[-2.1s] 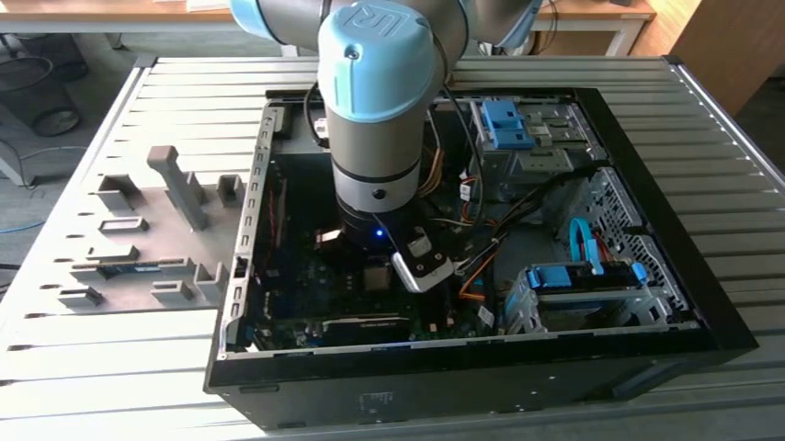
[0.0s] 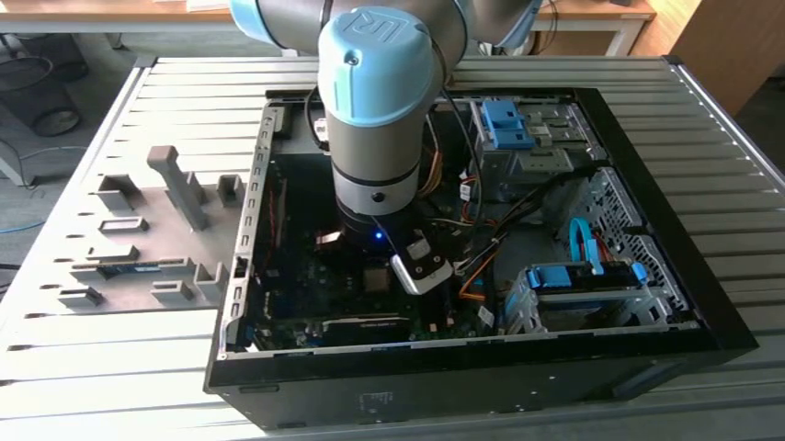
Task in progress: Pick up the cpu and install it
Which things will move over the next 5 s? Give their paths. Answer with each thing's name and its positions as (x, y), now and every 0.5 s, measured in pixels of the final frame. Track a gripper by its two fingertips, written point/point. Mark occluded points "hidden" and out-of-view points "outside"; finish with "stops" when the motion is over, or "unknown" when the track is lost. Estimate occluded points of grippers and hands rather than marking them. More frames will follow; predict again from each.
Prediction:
gripper: (394, 281)/(366, 283) (394, 281)/(366, 283) (399, 280)/(361, 283) (399, 280)/(361, 282) (399, 272)/(361, 275) (394, 272)/(369, 274) (398, 274)/(384, 275) (401, 274)/(401, 274) (408, 273)/(408, 273) (412, 268)/(412, 268) (413, 260)/(413, 260)

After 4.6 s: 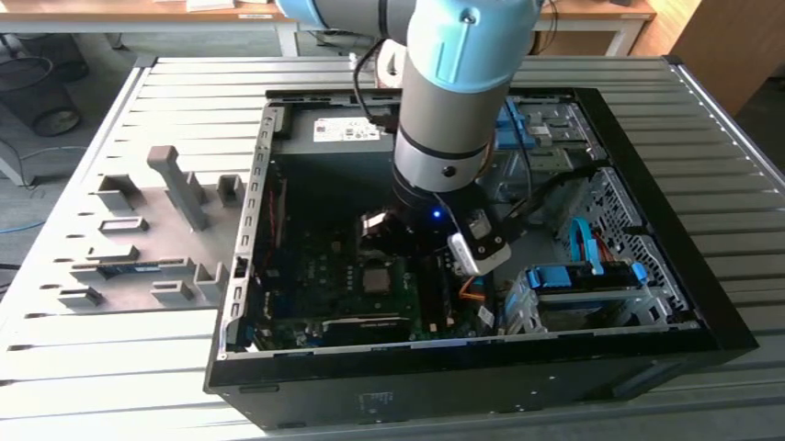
gripper: (412, 267)/(412, 267) (414, 258)/(413, 258) (415, 249)/(414, 249) (415, 249)/(415, 249) (415, 249)/(415, 249) (415, 249)/(415, 249) (414, 241)/(414, 241) (413, 230)/(413, 230) stops

